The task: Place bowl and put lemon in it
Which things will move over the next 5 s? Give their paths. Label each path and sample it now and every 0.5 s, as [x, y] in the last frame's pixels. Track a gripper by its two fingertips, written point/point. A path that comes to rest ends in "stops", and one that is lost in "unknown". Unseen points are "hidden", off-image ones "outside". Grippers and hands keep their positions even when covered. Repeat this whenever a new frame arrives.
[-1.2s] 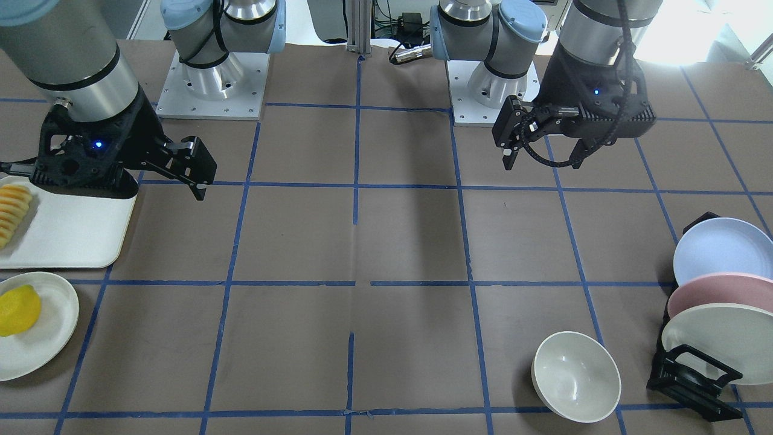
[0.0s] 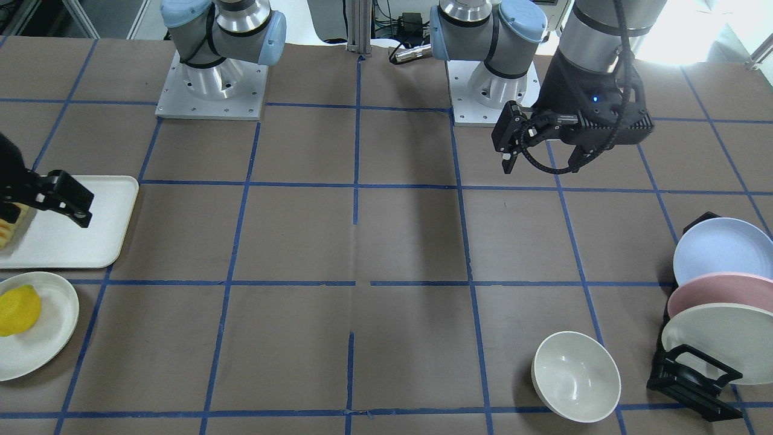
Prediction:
white bowl: [576, 377] [576, 377] [576, 377] [576, 377] [576, 377] [543, 368] [487, 353] [433, 336] [394, 305] [363, 280] [364, 281]
yellow lemon: [16, 311] [16, 311] [15, 311] [13, 312] [10, 313] hidden hidden hidden hidden [144, 221] [212, 244]
robot's left gripper: [568, 171]/[508, 172] [622, 225]/[565, 228] [653, 317]/[604, 321] [643, 360]/[599, 363] [628, 373]/[589, 371] [605, 373]/[600, 373] [582, 362]/[582, 362] [462, 333]/[462, 333] [404, 293]/[404, 293] [399, 280]/[399, 280] [402, 281]/[394, 282]
robot's right gripper: [87, 222]/[22, 218] [21, 274]/outside [36, 305]/outside [46, 310]/outside [42, 311]/[9, 316] [22, 300]/outside [2, 262]/outside [20, 213]/outside [96, 209]/[55, 209] [182, 222]/[143, 220] [244, 242]/[208, 238]

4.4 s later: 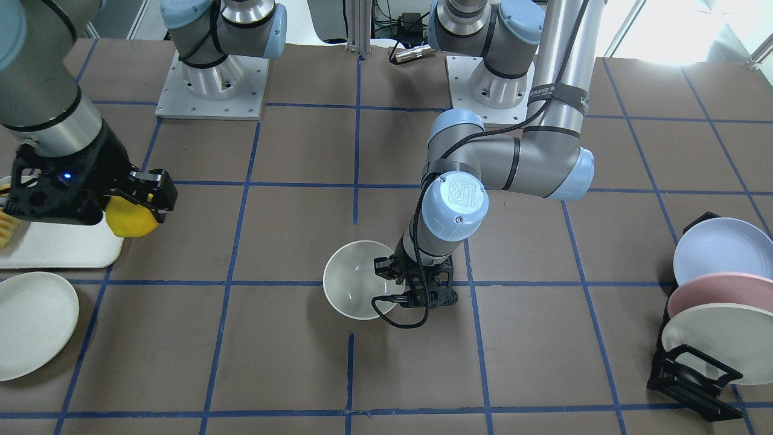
yellow lemon: [130, 216] [198, 240] [266, 263] [327, 283] [364, 291] stops
robot's left gripper: [399, 281]/[399, 281] [398, 281]/[397, 281] [450, 274]/[406, 278] [525, 240]/[473, 240] [551, 212]/[496, 212] [553, 194]/[497, 195] [541, 178]/[484, 179] [555, 171]/[497, 173] [565, 168]/[506, 170] [564, 171]/[505, 173] [569, 167]/[512, 169]
robot's right gripper: [165, 218]/[126, 216] [234, 237]/[197, 234] [292, 265]/[257, 260] [354, 282]/[322, 279] [382, 290]/[352, 288] [384, 288]/[351, 285] [387, 260]/[338, 257] [315, 217]/[258, 215] [252, 188]/[191, 187] [250, 181]/[189, 180] [250, 181]/[189, 180]

